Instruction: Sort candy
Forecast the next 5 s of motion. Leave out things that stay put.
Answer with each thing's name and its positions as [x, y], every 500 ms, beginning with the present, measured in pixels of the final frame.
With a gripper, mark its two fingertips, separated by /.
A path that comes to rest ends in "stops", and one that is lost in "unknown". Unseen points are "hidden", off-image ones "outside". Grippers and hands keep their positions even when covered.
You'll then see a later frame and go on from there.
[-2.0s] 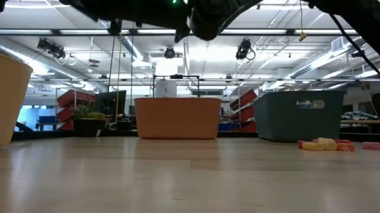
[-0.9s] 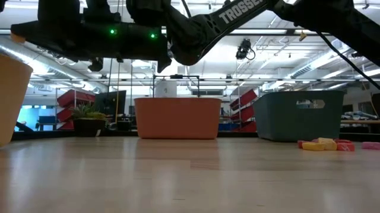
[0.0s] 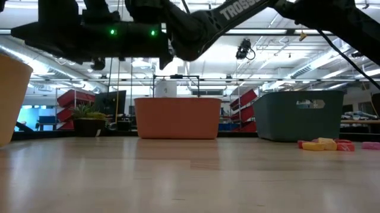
red candy: [305, 144] [305, 144] [305, 144] [305, 144] [305, 144] [305, 144] [305, 144] [305, 144] [305, 144] [303, 144] [292, 137]
yellow candy: [313, 146] [313, 146] [313, 146] [313, 146] [313, 146] [315, 145] [320, 147] stops
robot's right gripper: [15, 29]/[27, 37] [82, 51]/[88, 54] [190, 70]/[189, 71] [278, 93]/[274, 93] [306, 133]/[302, 130] [305, 144]/[302, 141] [304, 148]/[302, 145] [304, 148]/[301, 145] [306, 153]/[304, 150] [307, 153]/[306, 152] [294, 142]/[293, 142]

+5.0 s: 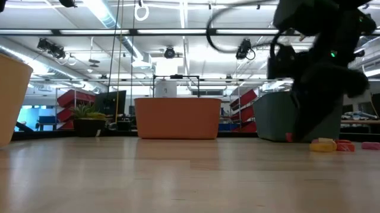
red candy: [292, 137] [226, 85] [199, 33] hidden hidden hidden [35, 9] [20, 30] [16, 38] [18, 44] hidden
robot's right gripper: [294, 142]/[293, 142] [223, 87]/[223, 89] [187, 29]/[188, 32] outside/[169, 3] outside outside outside [9, 19]/[14, 23] [9, 26]/[14, 31] [8, 32]/[14, 37] [7, 35]/[17, 44]

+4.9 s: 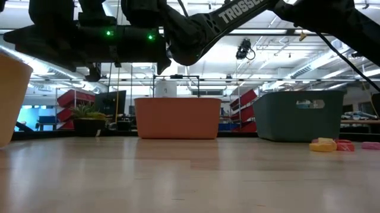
yellow candy: [321, 147] [321, 147] [321, 147] [321, 147] [321, 147] [321, 147] [321, 147] [320, 145] [320, 144] [311, 137] [255, 96]
robot's right gripper: [7, 35]/[17, 43] [2, 28]/[13, 37] [59, 34]/[62, 42] [202, 71]/[199, 76] [281, 102]/[274, 105] [328, 130]/[319, 129] [324, 144]/[315, 142] [327, 155]/[314, 151] [326, 155]/[316, 152] [319, 150]/[316, 149] [260, 106]/[259, 107]

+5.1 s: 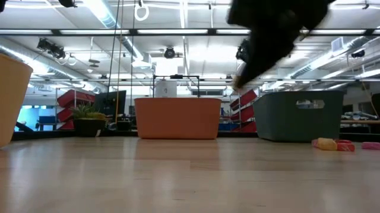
yellow candy: [239, 85] [185, 30] hidden hidden hidden hidden [15, 8] [13, 14] [15, 32] [19, 43] [22, 51]
robot's right gripper: [237, 89]/[236, 90] [180, 30]/[180, 32] outside outside outside outside outside [3, 5]/[7, 8] [4, 18]/[7, 21] [10, 39]/[14, 41] [13, 47]/[16, 50]

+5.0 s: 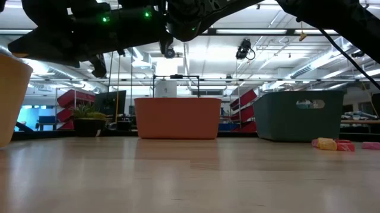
robot's right gripper: [13, 47]/[16, 50] [10, 48]/[20, 54] [9, 47]/[21, 55] [11, 36]/[24, 43] [89, 20]/[91, 27] [183, 2]/[179, 11] [212, 7]/[207, 14] outside/[219, 5] [266, 71]/[264, 74] [335, 139]/[328, 139] [331, 142]/[321, 140]

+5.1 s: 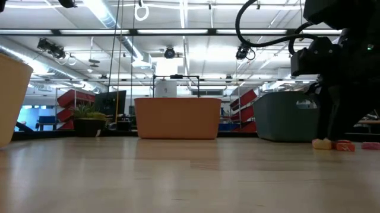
yellow candy: [322, 145] [323, 145] [323, 145] [298, 123] [266, 96] [235, 69] [203, 7] hidden hidden hidden hidden
robot's right gripper: [331, 142]/[321, 140] [325, 152]/[314, 146] [332, 155]/[323, 151] [330, 154]/[327, 153] [319, 144]/[317, 143] [229, 70]/[229, 72] [197, 4]/[197, 7] outside outside outside outside

